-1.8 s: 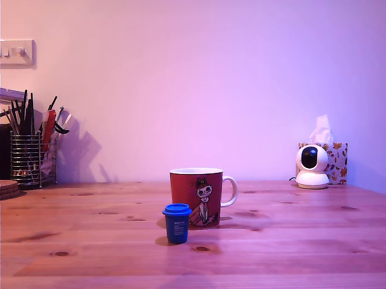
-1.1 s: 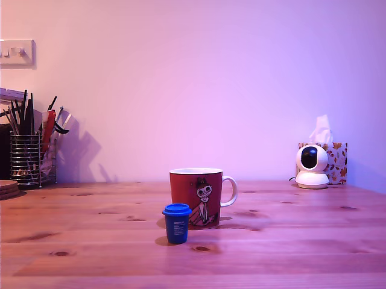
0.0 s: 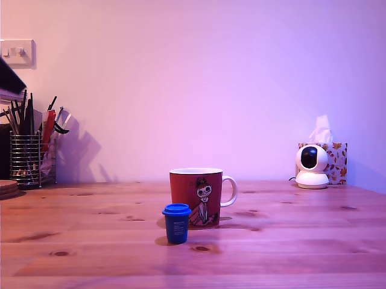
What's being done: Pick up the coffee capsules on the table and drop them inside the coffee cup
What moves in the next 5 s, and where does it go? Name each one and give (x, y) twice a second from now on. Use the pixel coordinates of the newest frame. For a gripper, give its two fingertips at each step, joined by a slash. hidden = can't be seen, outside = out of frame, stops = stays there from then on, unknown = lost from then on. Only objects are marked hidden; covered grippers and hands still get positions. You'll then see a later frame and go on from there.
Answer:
blue cup-shaped coffee capsule: (177, 223) (177, 223) (177, 223) (177, 223) (177, 223) (180, 223) (187, 224) (191, 225) stops
gripper: (20, 87)/(20, 87) (40, 147)/(38, 147) (73, 181)/(67, 175) (106, 165)/(105, 163) (137, 194)/(141, 199) (156, 218)/(160, 227) (177, 223)/(184, 235) (180, 227)/(186, 239) (179, 230)/(185, 242) (177, 234)/(183, 246) (176, 228)/(186, 239)

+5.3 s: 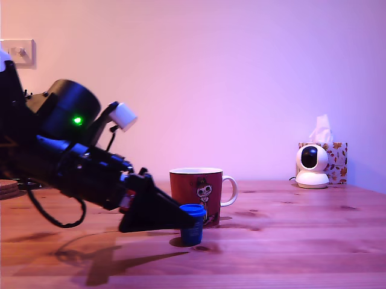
blue cup-shaped coffee capsule: (191, 225) (191, 225) (191, 225) (191, 225) (191, 224) (193, 220) (194, 194) (196, 143) (201, 123) (200, 136) hidden
gripper: (185, 213)/(196, 224) (193, 217)/(207, 230) (206, 219)/(220, 231) (204, 230)/(215, 240) (205, 234)/(212, 240) (206, 234)/(212, 239) (210, 206)/(215, 208) (205, 163)/(211, 164) (209, 126)/(216, 125) (204, 166)/(212, 165) (200, 172)/(208, 171)

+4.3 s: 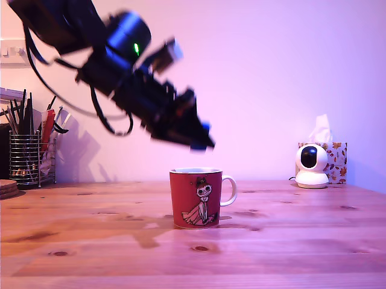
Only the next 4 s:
gripper: (207, 146)/(215, 144) (201, 169)/(210, 168) (195, 175)/(204, 175) (192, 172)/(212, 169) (185, 110)/(195, 106) (167, 76)/(167, 75) (134, 55)/(134, 55) (67, 29)/(67, 29) (4, 26)/(4, 26)

